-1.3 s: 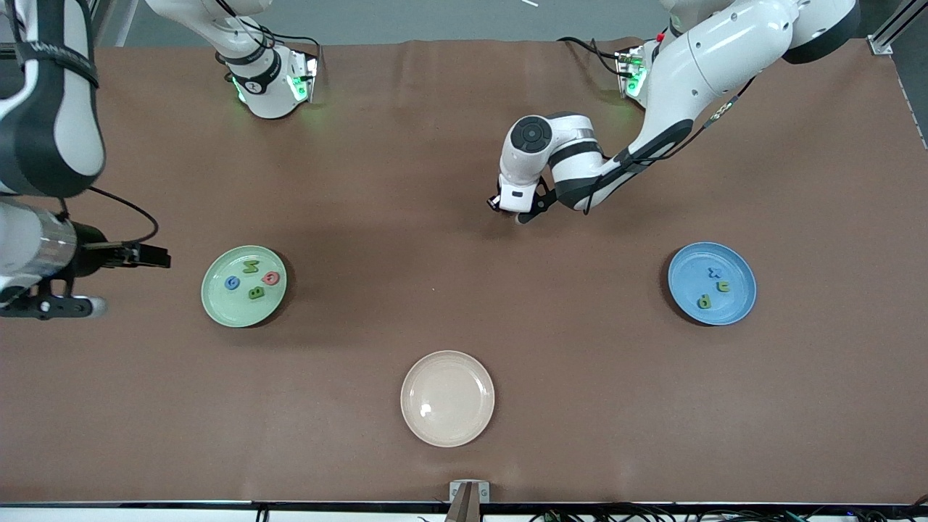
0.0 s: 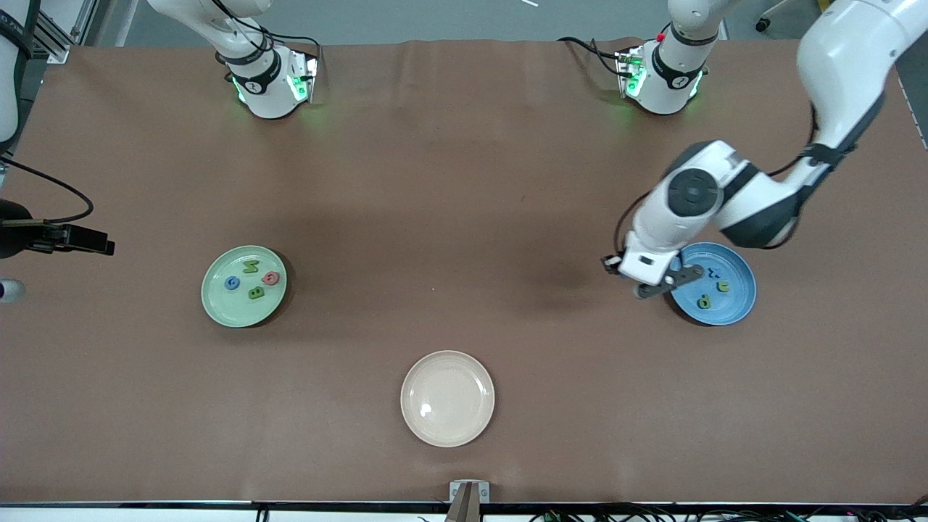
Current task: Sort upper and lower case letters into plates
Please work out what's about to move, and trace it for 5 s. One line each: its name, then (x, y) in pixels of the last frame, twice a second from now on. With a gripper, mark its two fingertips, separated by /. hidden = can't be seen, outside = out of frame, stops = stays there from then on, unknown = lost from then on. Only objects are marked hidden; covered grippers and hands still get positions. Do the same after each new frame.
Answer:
robot's left gripper: (617, 271)/(633, 265) (683, 274)/(701, 272) (694, 269)/(711, 268) (690, 267)/(707, 266) (687, 267)/(714, 266) (685, 272)/(723, 270) (662, 273)/(698, 270) (636, 265)/(673, 263) (682, 262)/(723, 258) (787, 200)/(839, 196) (831, 174)/(897, 169)
robot's right gripper: (55, 248)/(111, 249) (50, 248)/(107, 250) (53, 246)/(110, 246) (38, 225)/(95, 227) (28, 201)/(86, 201) (10, 167)/(71, 167) (24, 167)/(84, 166) (31, 172)/(90, 172) (36, 171)/(94, 170) stops

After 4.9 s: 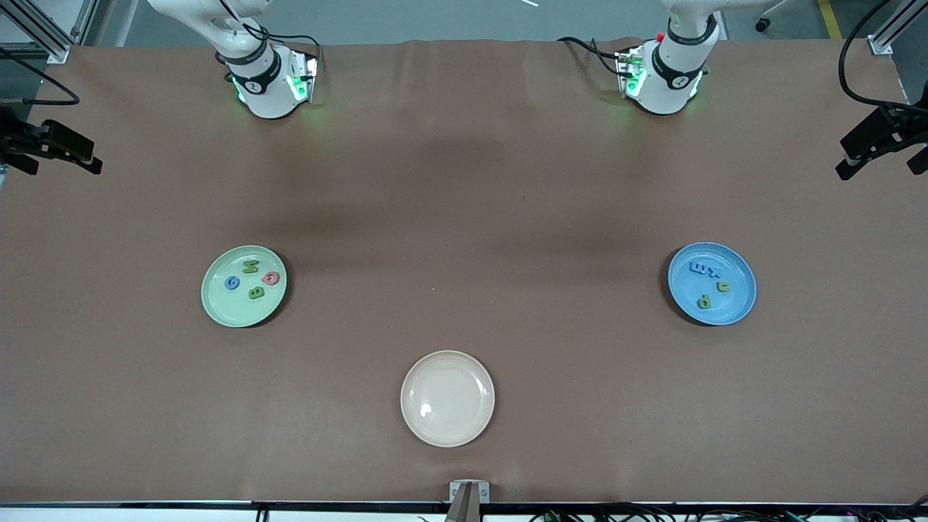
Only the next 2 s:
robot's left gripper: (839, 178)/(905, 173) (819, 161)/(884, 158) (812, 169)/(874, 165) (807, 191)/(868, 187) (825, 198)/(890, 194)

